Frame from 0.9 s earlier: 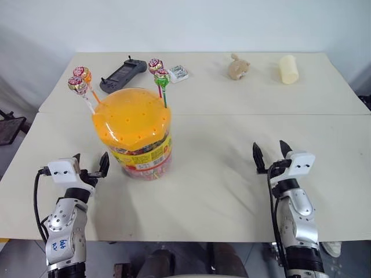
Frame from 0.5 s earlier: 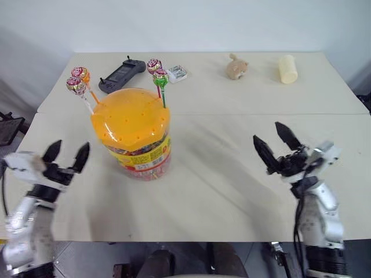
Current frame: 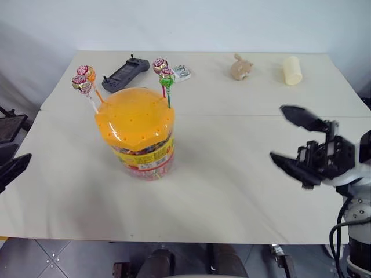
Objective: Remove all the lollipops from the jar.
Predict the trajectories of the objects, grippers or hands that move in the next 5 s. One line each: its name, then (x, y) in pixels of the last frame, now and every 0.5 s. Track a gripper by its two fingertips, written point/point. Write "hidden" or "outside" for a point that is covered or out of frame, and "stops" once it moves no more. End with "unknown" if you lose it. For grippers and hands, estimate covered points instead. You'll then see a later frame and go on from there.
pink lollipop with white stick: (85, 92) (85, 92) (53, 115) (21, 137) (17, 174) (33, 200) (27, 212) hidden hidden hidden hidden
orange lollipop: (90, 81) (90, 81) (85, 83) (80, 86) (88, 85) (90, 84) (83, 86) (59, 65) (30, 39) (43, 105) (73, 170)
green lollipop: (167, 85) (166, 85) (163, 85) (160, 86) (168, 85) (170, 85) (164, 85) (162, 85) (161, 86) (157, 87) (163, 85)
purple lollipop: (161, 74) (160, 75) (157, 75) (154, 75) (162, 74) (163, 74) (158, 74) (155, 75) (153, 75) (153, 75) (157, 74)
left gripper: (18, 144)/(31, 154) (80, 112)/(93, 134) (56, 130)/(64, 144) (31, 148)/(36, 154) (28, 183)/(29, 184) (21, 190)/(33, 192) (69, 106)/(89, 120) (68, 68)/(82, 78) (51, 46)/(56, 48) (52, 109)/(58, 111) (63, 168)/(74, 173)
right gripper: (270, 153)/(280, 107) (254, 170)/(260, 123) (248, 168)/(251, 121) (241, 167)/(243, 119) (236, 178)/(233, 134) (242, 187)/(238, 142) (264, 142)/(269, 98) (266, 129)/(273, 84) (262, 126)/(269, 81) (253, 136)/(259, 95) (242, 150)/(246, 115)

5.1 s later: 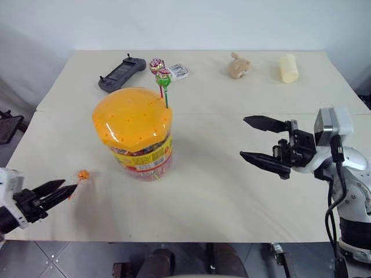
pink lollipop with white stick: hidden (15, 219) (12, 222) (11, 224) (11, 224) (11, 224) (12, 221) (15, 218) (17, 217) (14, 221) (10, 225)
orange lollipop: (79, 182) (72, 189) (67, 192) (66, 193) (66, 193) (66, 193) (68, 192) (72, 190) (73, 189) (69, 192) (65, 194)
green lollipop: (164, 85) (160, 86) (152, 87) (150, 87) (154, 85) (155, 84) (192, 39) (256, 81) (290, 146) hidden hidden
purple lollipop: (158, 74) (153, 75) (147, 75) (146, 75) (147, 73) (147, 73) (152, 73) (156, 73) (157, 73) (152, 73) (146, 73)
left gripper: (66, 180)/(78, 185) (66, 133)/(76, 147) (62, 117)/(72, 134) (56, 119)/(66, 136) (51, 119)/(61, 136) (51, 123)/(62, 139) (57, 122)/(67, 141) (70, 131)/(78, 152) (76, 140)/(84, 162) (64, 139)/(73, 157) (52, 137)/(63, 152)
right gripper: (240, 153)/(243, 119) (175, 128)/(184, 97) (155, 108)/(162, 91) (151, 101)/(152, 96) (151, 111)/(153, 102) (149, 101)/(155, 91) (180, 50)/(183, 46) (247, 91)/(252, 87) (272, 149)/(279, 142) (205, 117)/(214, 107) (139, 85)/(148, 71)

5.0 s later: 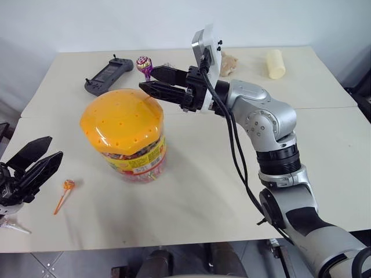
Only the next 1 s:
purple lollipop: (146, 73) (212, 85) (296, 99)
left gripper: (52, 137)/(63, 152) (70, 139)/(79, 158) (92, 140)/(99, 165)
right gripper: (139, 85)/(148, 71) (207, 90)/(213, 84) (293, 100)/(294, 98)

